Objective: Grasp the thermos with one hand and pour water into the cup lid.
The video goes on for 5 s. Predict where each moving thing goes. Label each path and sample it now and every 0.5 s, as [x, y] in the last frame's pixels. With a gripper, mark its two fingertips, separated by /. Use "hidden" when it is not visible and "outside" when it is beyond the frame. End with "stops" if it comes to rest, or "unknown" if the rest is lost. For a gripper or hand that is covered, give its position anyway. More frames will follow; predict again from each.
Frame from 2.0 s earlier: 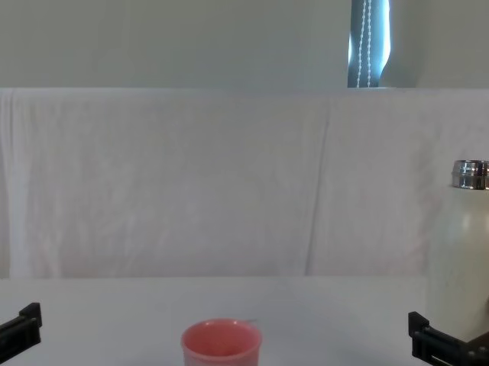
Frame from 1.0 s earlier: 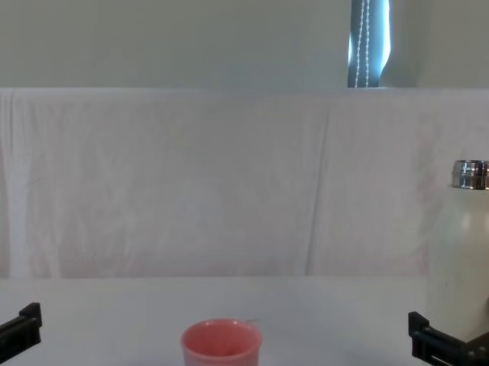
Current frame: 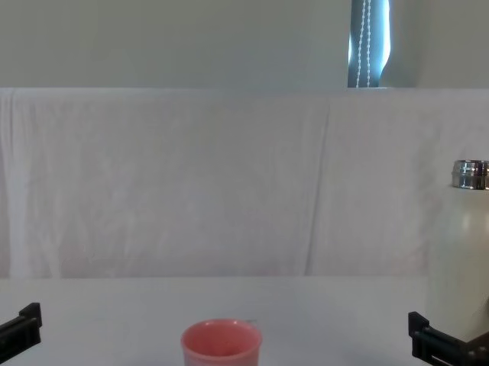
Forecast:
right gripper: [415, 323]/[487, 308] [426, 328]/[487, 313] [443, 333]/[487, 318] [451, 331]/[487, 316] [450, 323]/[487, 309] [440, 312]/[487, 298] [436, 307]/[487, 293] [439, 305]/[487, 291] [438, 303]/[487, 290] [434, 301]/[487, 288] [432, 300]/[487, 288]

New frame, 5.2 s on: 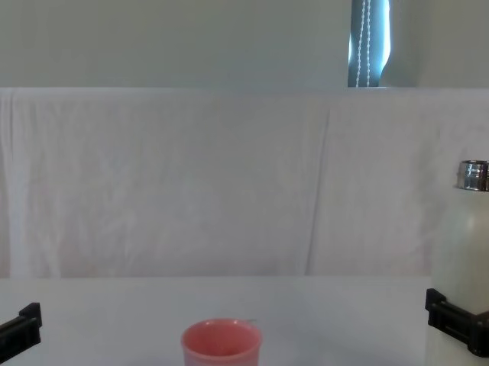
cream thermos with steel mouth: [470, 279] [470, 275] [458, 262] [436, 244] [414, 225] [397, 229] [381, 248] [367, 265] [359, 278] [353, 286] [352, 293]
right gripper: [432, 300]/[487, 288] [432, 296]/[487, 284] [421, 285]/[478, 264] [402, 269]/[461, 233] [383, 253]/[443, 202] [371, 261]/[422, 199] [363, 284]/[399, 217] [357, 306]/[377, 232] [356, 323]/[361, 239] [355, 333]/[351, 244] [352, 343]/[347, 249]

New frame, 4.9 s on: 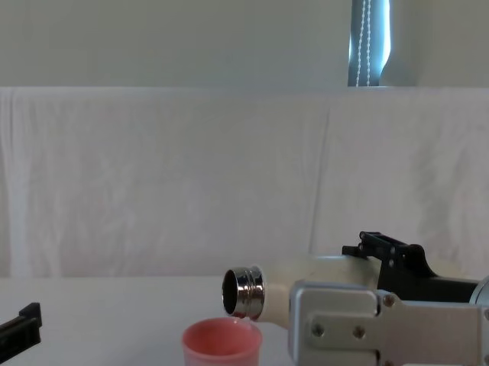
cream thermos with steel mouth: [351, 294] [353, 289] [357, 281] [359, 276] [358, 274] [358, 274] [358, 273] [359, 272] [360, 270] stops
right gripper: [352, 344]/[347, 250] [353, 341]/[348, 246] [358, 333]/[351, 239] [360, 329]/[352, 235] [359, 328]/[351, 233] [359, 327]/[350, 232] [360, 326]/[350, 231] [360, 326]/[351, 230] [362, 324]/[352, 229] stops

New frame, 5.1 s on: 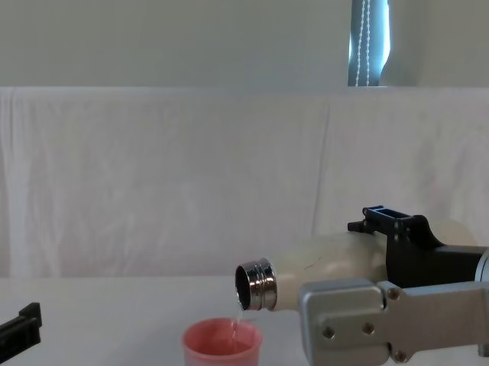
cream thermos with steel mouth: [361, 268] [360, 268] [359, 269] [355, 266] [346, 256] [340, 237] [338, 219] [346, 215] [356, 203] [377, 204] [407, 220]
right gripper: [363, 322]/[352, 226] [362, 322]/[351, 227] [361, 322]/[350, 227] [358, 317]/[348, 225] [343, 303]/[348, 215] [330, 282]/[351, 199] [322, 264]/[356, 188] [324, 252]/[372, 185] [327, 236]/[391, 181] [344, 233]/[416, 192] [371, 244]/[448, 213]

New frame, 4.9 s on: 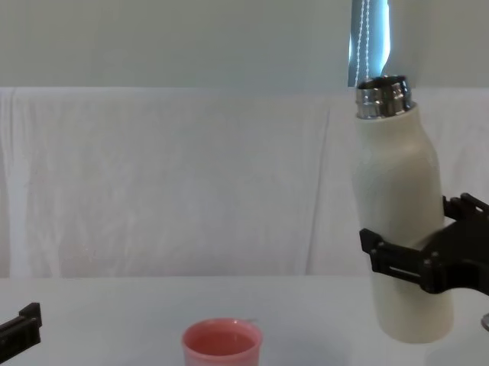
cream thermos with steel mouth: [403, 215] [426, 240] [438, 268] [444, 278] [444, 281] stops
right gripper: [367, 240]/[443, 207] [390, 261]/[467, 237] [401, 287]/[478, 268] [407, 294]/[484, 280] [407, 297]/[484, 285] [406, 296]/[482, 285] [406, 296]/[483, 285] [408, 297]/[484, 285] [409, 298]/[485, 284] stops

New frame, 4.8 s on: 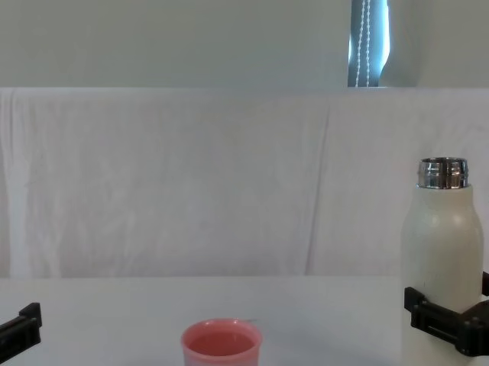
cream thermos with steel mouth: [442, 282] [445, 282] [449, 283] [452, 284] stops
right gripper: [410, 298]/[485, 283] [415, 302]/[487, 285] [420, 306]/[487, 290] [426, 311]/[487, 294] [437, 320]/[487, 302] [443, 345]/[487, 326] [467, 359]/[487, 341] [480, 352]/[487, 336] [472, 352]/[487, 336] stops

